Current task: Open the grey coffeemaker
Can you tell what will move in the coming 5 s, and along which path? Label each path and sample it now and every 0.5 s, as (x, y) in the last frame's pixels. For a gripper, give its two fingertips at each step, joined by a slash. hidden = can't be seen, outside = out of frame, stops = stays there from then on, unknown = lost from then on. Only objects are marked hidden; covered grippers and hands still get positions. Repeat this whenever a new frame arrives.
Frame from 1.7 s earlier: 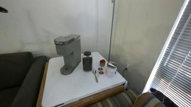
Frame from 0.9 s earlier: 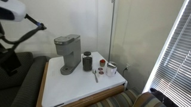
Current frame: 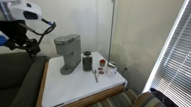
gripper: (34, 57)/(15, 49) (36, 54)/(18, 48) (42, 46)/(24, 42) (52, 48)/(36, 45) (52, 49)/(37, 46) (53, 49)/(43, 47) (53, 49)/(51, 48) (54, 48)/(54, 48) (57, 47)/(57, 47) stops

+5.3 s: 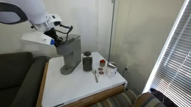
gripper: (57, 46)/(57, 46) (55, 42)/(55, 42) (53, 40)/(53, 40) (53, 40)/(53, 40) (55, 40)/(55, 40) (56, 40)/(56, 40) (57, 39)/(56, 39) (57, 38)/(57, 38) (57, 37)/(57, 37) (58, 37)/(58, 37) (58, 35)/(58, 35)

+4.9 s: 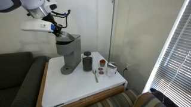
grey coffeemaker lid: (65, 37) (65, 37) (65, 36) (65, 35) (64, 34) (64, 34) (64, 33) stops
gripper: (58, 35)/(58, 35) (59, 33)/(59, 33) (59, 31)/(59, 31) (60, 29)/(60, 29) (60, 28)/(60, 28) (60, 27)/(60, 27) (61, 26)/(61, 26) (61, 26)/(61, 26) (62, 25)/(62, 25) (62, 24)/(62, 24) (62, 21)/(62, 21)

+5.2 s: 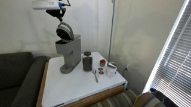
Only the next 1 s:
gripper: (62, 20)/(62, 20) (62, 19)/(62, 19) (59, 15)/(59, 15)

